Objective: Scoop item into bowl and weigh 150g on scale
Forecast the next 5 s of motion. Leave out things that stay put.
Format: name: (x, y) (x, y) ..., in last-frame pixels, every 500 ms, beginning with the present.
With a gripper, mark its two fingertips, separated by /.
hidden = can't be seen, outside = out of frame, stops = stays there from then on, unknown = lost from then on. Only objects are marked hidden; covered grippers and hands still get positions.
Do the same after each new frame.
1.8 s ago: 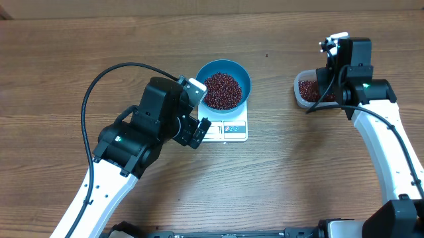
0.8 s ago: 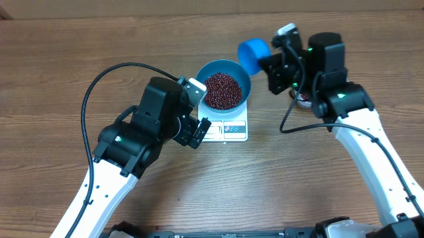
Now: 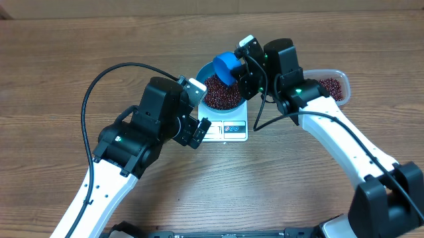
blue plastic scoop: (229, 70) (232, 76) (229, 76) (226, 75) (223, 75) (229, 67) (234, 76) (229, 76) (225, 77) (220, 77) (249, 67)
robot's right gripper: (234, 71)/(234, 71) (235, 77)/(235, 77) (230, 88)/(230, 88) (225, 82)/(225, 82) (227, 76)/(227, 76) (233, 70)/(233, 70) (237, 79)/(237, 79) (233, 79)/(233, 79) (224, 81)/(224, 81) (225, 78)/(225, 78) (247, 66)/(247, 66)

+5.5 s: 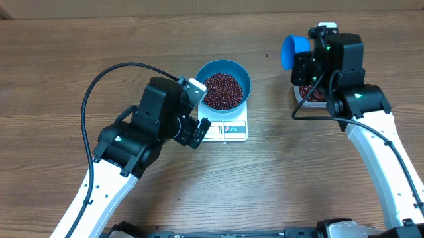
blue plastic scoop: (297, 55) (276, 61) (249, 70) (236, 76) (225, 80) (224, 78) (228, 72) (228, 71) (228, 69) stops
robot's right gripper: (299, 58)/(299, 58) (279, 63)/(279, 63) (247, 69)/(247, 69) (239, 79)/(239, 79) (227, 86)/(227, 86) (227, 82)/(227, 82) (231, 76)/(231, 76) (235, 77)/(235, 77) (234, 73)/(234, 73) (235, 76)/(235, 76) (236, 72)/(236, 72)

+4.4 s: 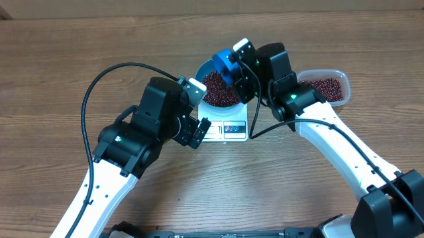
blue plastic scoop: (228, 68) (230, 67) (233, 69) (233, 69) (233, 65) (225, 71) (237, 62) (249, 53) (266, 45) hidden hidden
robot's right gripper: (235, 75)/(235, 75) (235, 72)/(235, 72) (237, 75)/(237, 75) (237, 72)/(237, 72) (236, 71)/(236, 71) (228, 73)/(228, 73) (228, 72)/(228, 72) (233, 68)/(233, 68) (301, 53)/(301, 53) (334, 72)/(334, 72) (340, 74)/(340, 74)

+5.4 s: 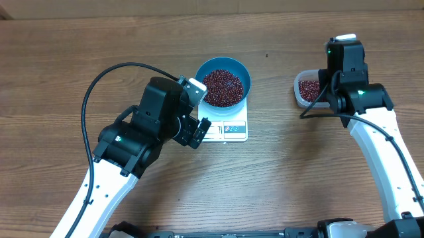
robot's left gripper: (173, 102)/(205, 122) (173, 102)/(205, 122) (173, 102)/(205, 122) (173, 102)/(205, 122) (173, 102)/(205, 122) (173, 102)/(205, 122) (173, 102)/(205, 122) (173, 102)/(205, 122) (173, 102)/(205, 122) (172, 104)/(204, 123) (158, 132)/(190, 151)
robot's right gripper: (344, 74)/(344, 74) (329, 81)/(329, 81) (319, 71)/(332, 100) (321, 82)/(341, 108) (321, 87)/(360, 96) (336, 86)/(380, 95) (331, 86)/(374, 94) stops

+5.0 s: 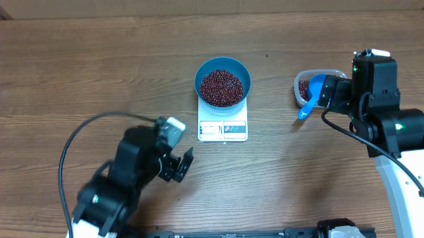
robot's left gripper: (158, 132)/(190, 151) (151, 128)/(185, 145) (124, 131)/(160, 137) (116, 139)/(151, 141) stops
robot's right gripper: (330, 87)/(373, 94) (330, 87)/(372, 94) (330, 87)/(372, 94) (330, 87)/(372, 94) (330, 87)/(372, 94) (330, 87)/(372, 94) (330, 87)/(372, 94) (316, 50)/(356, 55) (302, 94)/(336, 94) (300, 126)/(331, 127) (302, 133)/(337, 131)

